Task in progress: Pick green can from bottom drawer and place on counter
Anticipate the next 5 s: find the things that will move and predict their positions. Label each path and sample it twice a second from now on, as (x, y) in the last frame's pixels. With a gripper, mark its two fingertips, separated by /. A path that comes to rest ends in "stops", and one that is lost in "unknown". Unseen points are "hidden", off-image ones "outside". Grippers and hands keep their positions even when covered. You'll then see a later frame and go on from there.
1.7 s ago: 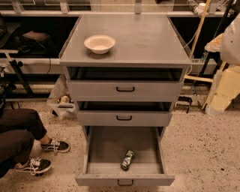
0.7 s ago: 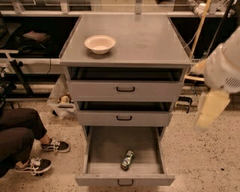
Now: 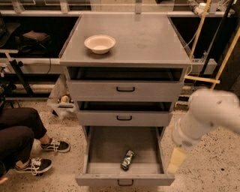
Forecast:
robot gripper: (171, 173)/(171, 129) (159, 181)/(162, 145) (153, 181)/(159, 150) (151, 179)/(159, 149) (147, 175)/(156, 147) (143, 168)/(152, 143) (138, 159)/(150, 136) (134, 159)/(146, 138) (130, 155)/(144, 136) (127, 155)/(143, 136) (121, 164)/(137, 144)

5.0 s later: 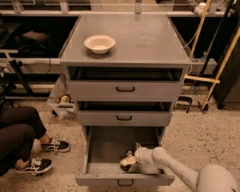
green can: (127, 160) (127, 160) (127, 160) (127, 160) (126, 160) (126, 161) (124, 161) (124, 162) (126, 156) (129, 148) (132, 140)
robot gripper: (121, 164)/(137, 144) (121, 165)/(135, 145) (121, 168)/(134, 148) (121, 170)/(134, 150) (119, 170)/(133, 150) (117, 170)/(132, 151) (116, 169)/(131, 152) (117, 167)/(130, 152) (118, 162)/(131, 147) (121, 154)/(135, 139) (124, 147)/(138, 131)

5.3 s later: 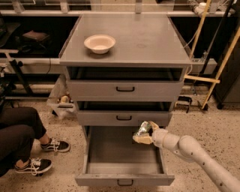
green can: (142, 132) (152, 120) (158, 99) (161, 74) (165, 48) (151, 27) (138, 5) (128, 13) (129, 26) (129, 35) (129, 35)
robot gripper: (134, 138)/(150, 122) (142, 126)/(160, 110) (146, 106)/(166, 88) (148, 82)/(171, 62) (150, 58)/(175, 35) (138, 31)/(160, 17) (127, 4)/(144, 0) (118, 14)/(133, 4) (118, 29)/(132, 17) (119, 39)/(132, 25) (119, 39)/(132, 25)

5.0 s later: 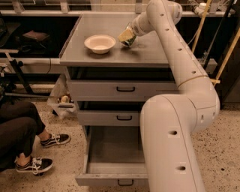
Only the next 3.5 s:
green can: (129, 35) (129, 35) (129, 35) (131, 35) (134, 36) stops
robot gripper: (119, 39)/(132, 25) (118, 39)/(131, 25) (118, 39)/(131, 25) (120, 39)/(134, 22) (121, 40)/(138, 20) (140, 28)/(154, 5) (165, 10)/(179, 0) outside

